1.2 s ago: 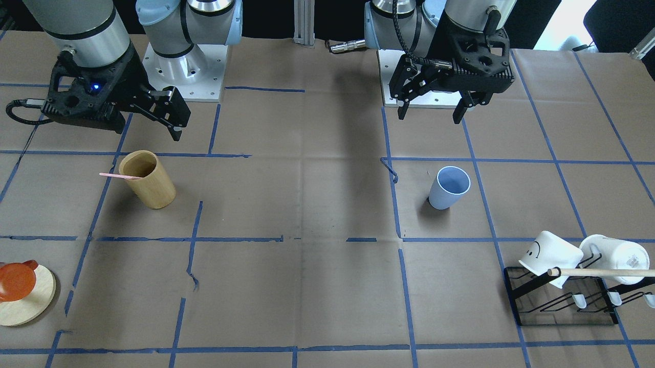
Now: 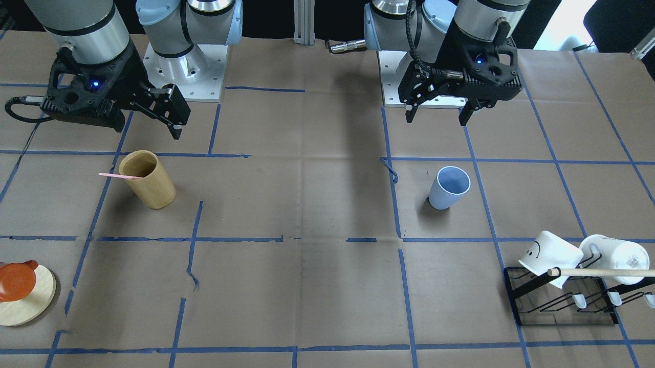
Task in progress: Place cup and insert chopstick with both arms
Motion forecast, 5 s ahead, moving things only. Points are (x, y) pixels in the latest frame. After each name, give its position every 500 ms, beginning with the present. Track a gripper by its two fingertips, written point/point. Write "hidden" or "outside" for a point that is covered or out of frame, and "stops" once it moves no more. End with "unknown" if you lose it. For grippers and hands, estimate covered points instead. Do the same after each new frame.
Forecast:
light blue cup: (448, 188) (448, 188) (448, 188) (448, 188) (446, 189) (426, 197) (377, 210) (327, 224) (303, 230) stops
pink chopstick: (126, 177) (126, 177) (126, 177) (126, 177) (126, 177) (126, 177) (126, 177) (126, 177) (116, 167) (99, 147) (114, 140)
robot's left gripper: (459, 124)/(411, 121) (466, 151)/(424, 148) (458, 169)/(422, 166) (451, 181)/(420, 179) (441, 187)/(427, 187) (421, 190)/(419, 190) (348, 206)/(346, 206) (294, 226)/(292, 227) (294, 225)/(286, 227) (310, 209)/(274, 216) (368, 160)/(322, 162)
robot's right gripper: (176, 135)/(124, 128) (168, 137)/(115, 131) (104, 142)/(50, 138) (87, 144)/(33, 140) (106, 164)/(57, 161) (127, 172)/(84, 168) (131, 177)/(90, 173) (117, 179)/(105, 178) (105, 177)/(102, 177) (69, 152)/(65, 152) (67, 124)/(62, 124)

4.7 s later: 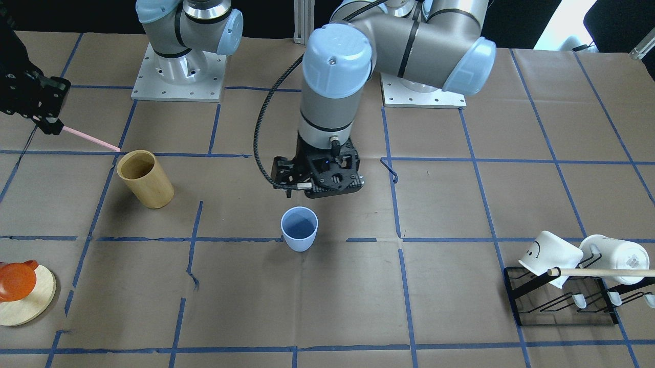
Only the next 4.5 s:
pink chopstick: (90, 138) (137, 141) (196, 157) (261, 181) hidden hidden hidden (294, 238) stops
robot's left gripper: (333, 188)/(289, 195) (395, 132)/(346, 129) (440, 114)/(389, 108) (467, 125)/(415, 119) (468, 122)/(417, 119) (465, 116)/(414, 115) stops
robot's right gripper: (58, 133)/(54, 132) (99, 129)/(95, 129) (183, 149)/(179, 148) (262, 170)/(258, 169) (284, 213)/(280, 212) (289, 227)/(286, 226) (289, 232)/(286, 231) (300, 238)/(272, 231) (266, 222)/(215, 211) (201, 162)/(148, 154)

